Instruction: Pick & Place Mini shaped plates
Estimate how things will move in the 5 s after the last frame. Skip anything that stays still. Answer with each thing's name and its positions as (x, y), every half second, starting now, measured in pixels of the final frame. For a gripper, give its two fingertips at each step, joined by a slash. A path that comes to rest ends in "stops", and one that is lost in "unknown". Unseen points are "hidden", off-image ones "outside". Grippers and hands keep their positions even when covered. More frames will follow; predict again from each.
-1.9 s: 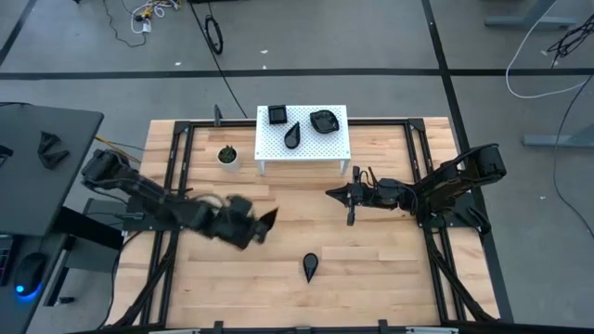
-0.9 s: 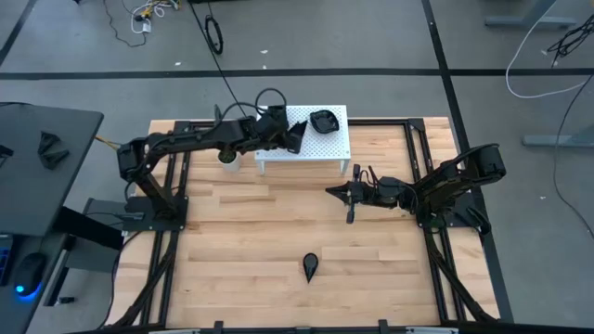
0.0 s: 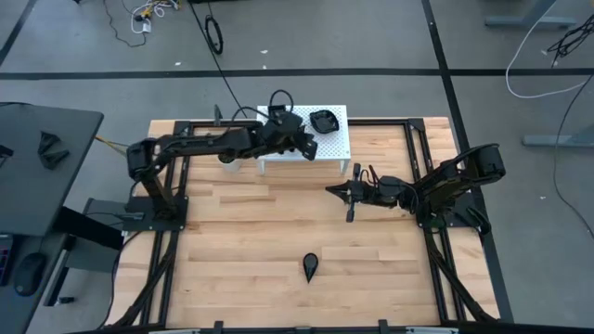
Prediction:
black teardrop plate: (310, 266) (310, 266) (310, 266) (310, 266) hidden hidden hidden hidden hidden (323, 230) (325, 226)
robot's left gripper: (312, 135)/(313, 135) (301, 126)/(301, 127) (288, 135)/(288, 136) (290, 137)/(290, 137) (287, 201)/(287, 202) (290, 270)/(290, 270) (341, 258)/(341, 259) (319, 252)/(319, 253) (286, 256)/(286, 257) (294, 255)/(295, 255) (303, 228)/(307, 230)
robot's right gripper: (326, 189)/(326, 188) (326, 188)/(326, 187) (326, 188)/(326, 187) (326, 188)/(326, 187) (325, 202)/(325, 201) (339, 262)/(339, 262) (358, 276)/(358, 276) (352, 260)/(352, 259) (335, 237)/(335, 230) (331, 237)/(331, 236) (326, 214)/(326, 214)

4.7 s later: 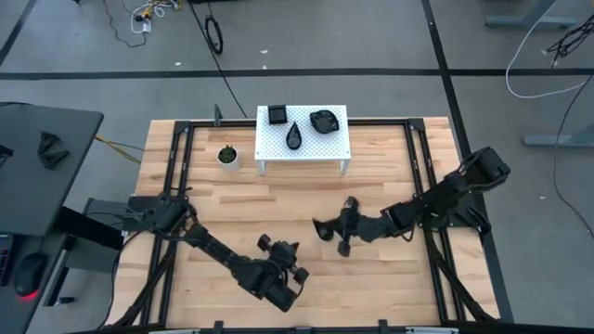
black teardrop plate: (323, 230) (326, 224) (329, 220) (328, 222) (327, 226) hidden (292, 129) hidden hidden hidden hidden
robot's left gripper: (299, 244)/(299, 245) (308, 223)/(317, 231) (317, 219)/(328, 228) (320, 217)/(325, 221) (323, 220)/(323, 220) (313, 185)/(313, 185) (295, 132)/(295, 132) (291, 128)/(291, 129) (289, 128)/(293, 131) (288, 133)/(292, 136) (291, 139)/(292, 139)
robot's right gripper: (324, 227)/(324, 226) (327, 218)/(328, 218) (332, 214)/(332, 214) (331, 219)/(332, 218) (334, 237)/(337, 228) (357, 249)/(360, 237) (353, 253)/(355, 243) stops

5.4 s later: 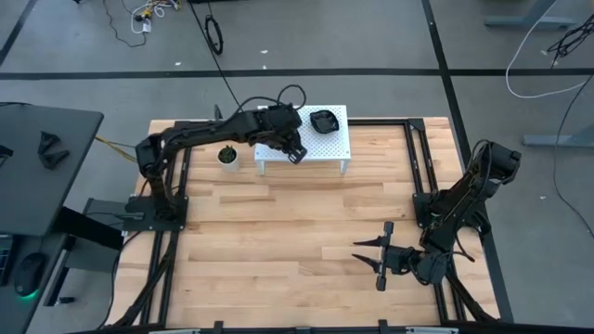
robot's left gripper: (293, 142)/(294, 142) (293, 139)/(294, 140) (293, 136)/(294, 136) (294, 139)/(295, 139) (296, 134)/(297, 135) (283, 148)/(284, 148) (290, 205)/(290, 205) (294, 228)/(295, 229) (296, 220)/(296, 221) (279, 203)/(279, 204) (240, 194)/(240, 195)
robot's right gripper: (352, 254)/(354, 244) (352, 254)/(354, 244) (352, 254)/(354, 244) (352, 255)/(354, 244) (352, 255)/(354, 244) (352, 255)/(354, 244) (352, 267)/(350, 258) (367, 205)/(367, 203) (381, 182)/(381, 182) (370, 191)/(370, 191) (370, 192)/(370, 191)

